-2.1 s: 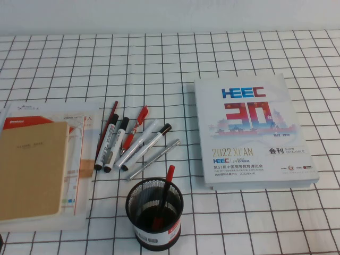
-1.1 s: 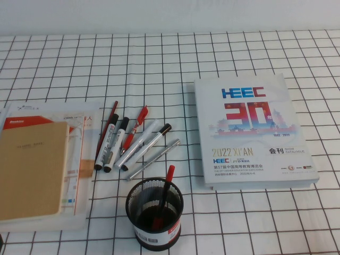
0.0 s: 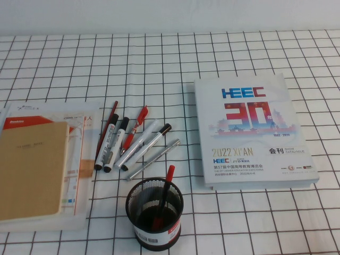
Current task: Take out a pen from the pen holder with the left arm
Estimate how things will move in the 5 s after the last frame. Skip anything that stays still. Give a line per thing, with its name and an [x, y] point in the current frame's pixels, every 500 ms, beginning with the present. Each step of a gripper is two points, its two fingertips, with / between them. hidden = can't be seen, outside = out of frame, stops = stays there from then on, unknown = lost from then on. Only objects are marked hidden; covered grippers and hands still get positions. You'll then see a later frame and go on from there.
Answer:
black marker with red cap: [164, 198] [164, 198] [164, 198] [164, 198] [164, 198] [164, 198] [164, 198] [164, 198] [163, 198] [159, 198] [162, 183]
black robot gripper: outside outside outside [61, 183]/[54, 235] [122, 169]/[113, 207] [169, 176]/[163, 213] [177, 165]/[171, 197] [184, 168]/[179, 191] [184, 167]/[183, 187] [180, 165]/[184, 186] [187, 145]/[189, 172]

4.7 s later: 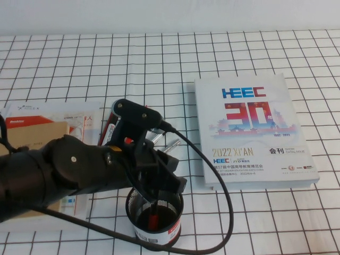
black marker with red cap: [156, 198] [166, 172] [136, 144] [117, 123] [136, 135] [144, 145] [150, 154] stops
black robot gripper: [177, 163]/[184, 186] [194, 133]/[192, 162] [169, 112]/[173, 131] [153, 99]/[162, 110] [169, 115]/[179, 124] [174, 126]/[185, 133] [174, 133]/[188, 135] [166, 109]/[180, 108] [150, 55]/[163, 58] [109, 116]/[116, 145] [68, 176]/[69, 232]

